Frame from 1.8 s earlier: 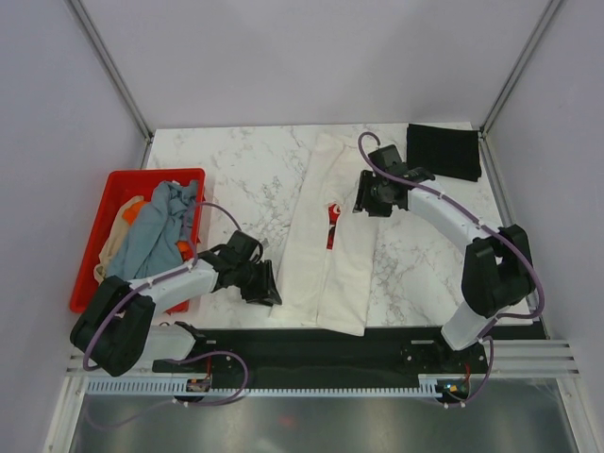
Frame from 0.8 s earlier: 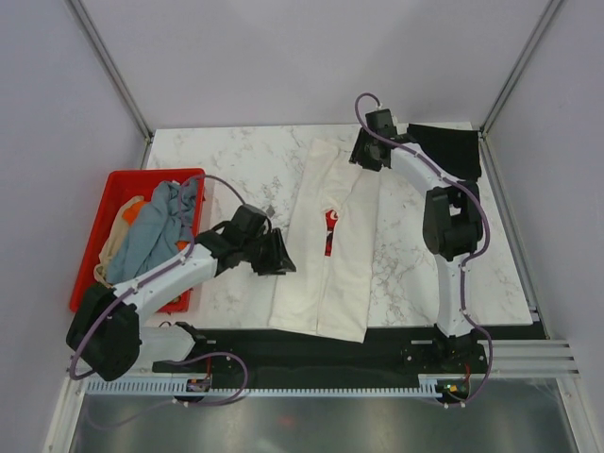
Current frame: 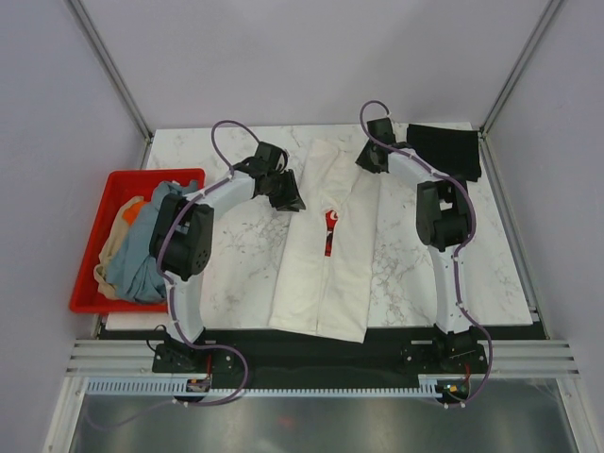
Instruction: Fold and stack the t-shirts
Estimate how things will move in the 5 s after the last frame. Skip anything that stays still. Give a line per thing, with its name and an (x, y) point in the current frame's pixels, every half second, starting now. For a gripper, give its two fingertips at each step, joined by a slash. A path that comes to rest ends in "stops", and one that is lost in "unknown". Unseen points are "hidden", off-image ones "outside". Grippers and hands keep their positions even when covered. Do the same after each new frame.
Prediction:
robot's left gripper: (300, 210)/(305, 208) (299, 216)/(303, 214) (298, 218)/(303, 217) (298, 218)/(303, 217) (297, 219)/(303, 217) (299, 219)/(307, 216) (318, 194)/(326, 191) (320, 203)/(328, 200) (323, 199)/(331, 195) (326, 200)/(333, 196) (329, 198)/(335, 195)
robot's right gripper: (361, 164)/(364, 166) (363, 163)/(363, 163) (367, 167)/(367, 167) (370, 165)/(370, 165) (375, 174)/(375, 174) (371, 163)/(377, 165) (360, 151)/(369, 153) (366, 164)/(366, 164) stops

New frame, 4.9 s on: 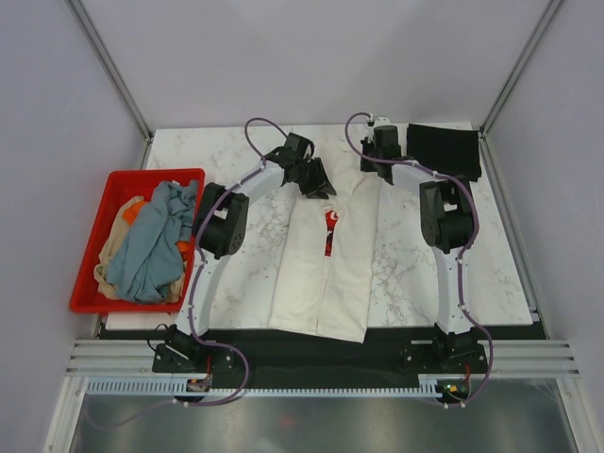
robot's left gripper: (329, 197)/(335, 194) (331, 195)/(331, 195) (330, 197)/(330, 197) (328, 196)/(328, 196) (322, 198)/(328, 195) (335, 189)/(341, 187) (336, 203)/(341, 201) (336, 204)/(341, 201) (337, 203)/(342, 200) (317, 200)/(327, 196) (274, 280)/(286, 276)
robot's right gripper: (363, 162)/(363, 162) (363, 162)/(363, 162) (360, 151)/(360, 151) (354, 147)/(354, 147) (353, 141)/(363, 140) (364, 139)/(374, 143) (361, 159)/(366, 161) (365, 163)/(365, 163) (366, 160)/(367, 161) (375, 142)/(389, 147) (371, 263)/(389, 269)

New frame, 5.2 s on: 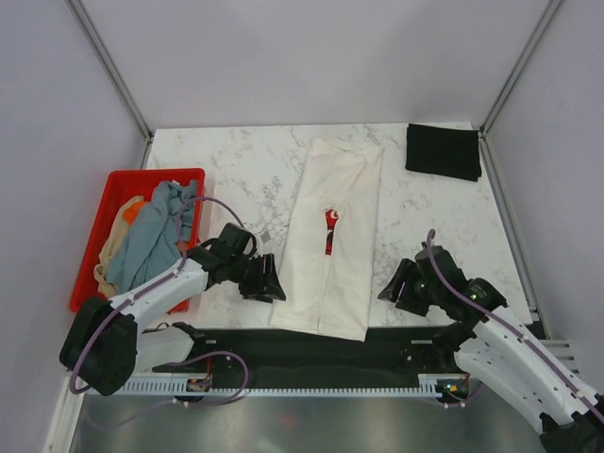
white t-shirt with red print: (331, 241) (331, 241) (331, 241) (331, 241) (331, 241) (332, 241) (333, 242) (334, 234) (335, 216) (335, 207) (336, 202)
robot's left gripper: (272, 299)/(284, 297) (267, 318)/(277, 315) (271, 313)/(275, 311) (271, 316)/(277, 314) (270, 321)/(277, 319) (272, 320)/(275, 319) (283, 329)/(283, 329) (297, 301)/(297, 301) (302, 232)/(302, 232) (305, 205)/(305, 205) (303, 195)/(303, 195)
robot's right gripper: (379, 297)/(394, 305) (378, 318)/(393, 326) (365, 327)/(379, 333) (354, 333)/(368, 337) (361, 336)/(362, 337) (362, 334)/(362, 334) (371, 331)/(371, 331) (366, 310)/(366, 310) (371, 250)/(371, 250) (372, 219)/(372, 219) (375, 207)/(375, 207)

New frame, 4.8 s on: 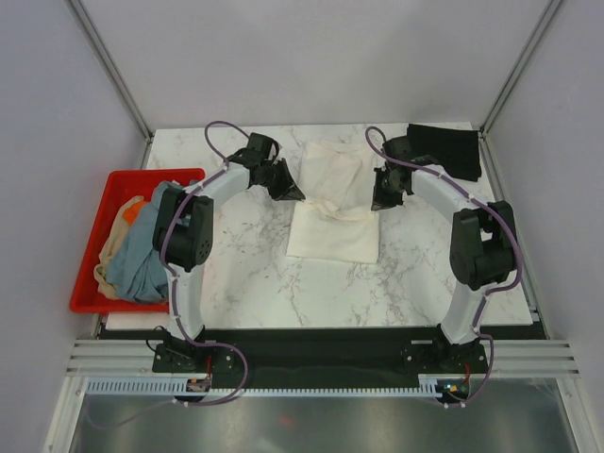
robot's left gripper: (304, 198)/(304, 198) (303, 191)/(303, 191) (303, 191)/(303, 191) (286, 196)/(298, 188) (282, 237)/(294, 231) (296, 245)/(296, 245) (285, 271)/(294, 268) (300, 223)/(305, 221) (297, 208)/(302, 206) stops
robot's right gripper: (374, 208)/(374, 208) (373, 202)/(373, 202) (373, 198)/(373, 198) (371, 198)/(386, 202) (370, 241)/(382, 244) (376, 254)/(376, 254) (382, 277)/(389, 279) (376, 227)/(379, 228) (375, 211)/(377, 211) (376, 204)/(383, 205) (371, 209)/(377, 210)

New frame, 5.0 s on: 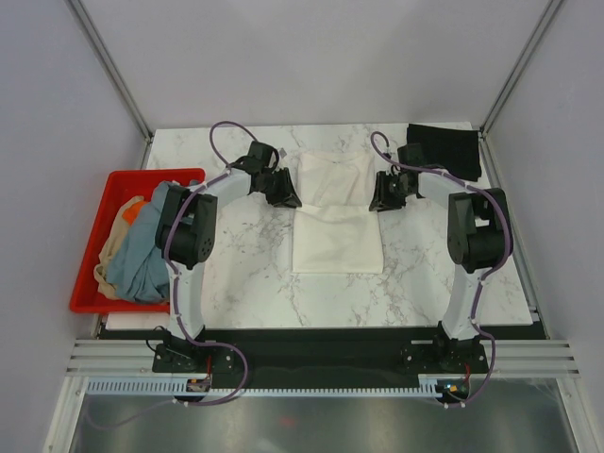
white t-shirt with red print: (337, 215) (339, 213) (341, 211) (342, 210) (344, 209) (344, 209) (344, 209) (344, 209) (344, 214) (343, 229) (343, 236)
robot's left gripper: (298, 206)/(301, 205) (298, 208)/(298, 208) (298, 202)/(298, 202) (301, 201)/(303, 201) (287, 215)/(298, 211) (295, 273)/(308, 269) (300, 267)/(310, 262) (303, 266)/(307, 264) (301, 269)/(301, 269) (301, 288)/(301, 288) (302, 291)/(302, 291)
robot's right gripper: (371, 209)/(377, 209) (378, 207)/(378, 207) (381, 200)/(381, 200) (385, 203)/(385, 203) (389, 211)/(401, 216) (389, 258)/(401, 268) (384, 263)/(392, 269) (388, 265)/(388, 265) (388, 270)/(388, 270) (394, 284)/(394, 284) (401, 283)/(401, 283)

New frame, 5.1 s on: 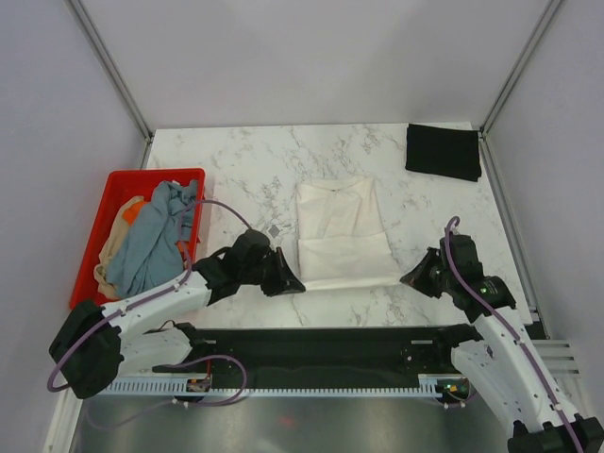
white t-shirt with red print: (343, 236) (342, 219) (336, 199) (339, 187) (342, 185) (342, 185) (342, 185) (342, 185) (341, 186) (338, 190) (335, 195)
robot's left gripper: (303, 287)/(303, 287) (299, 220)/(299, 220) (302, 164)/(302, 164) (317, 146)/(317, 146) (322, 146)/(328, 140) (286, 149)/(295, 142) (295, 181)/(304, 178) (294, 186)/(304, 183) (289, 180)/(301, 179) (291, 183)/(301, 182) (297, 191)/(297, 191)
robot's right gripper: (402, 280)/(402, 280) (393, 219)/(393, 219) (379, 171)/(379, 171) (381, 166)/(381, 166) (389, 180)/(390, 181) (378, 174)/(392, 182) (371, 207)/(384, 213) (371, 209)/(384, 215) (367, 212)/(379, 217) (365, 212)/(377, 217) (370, 214)/(381, 219)

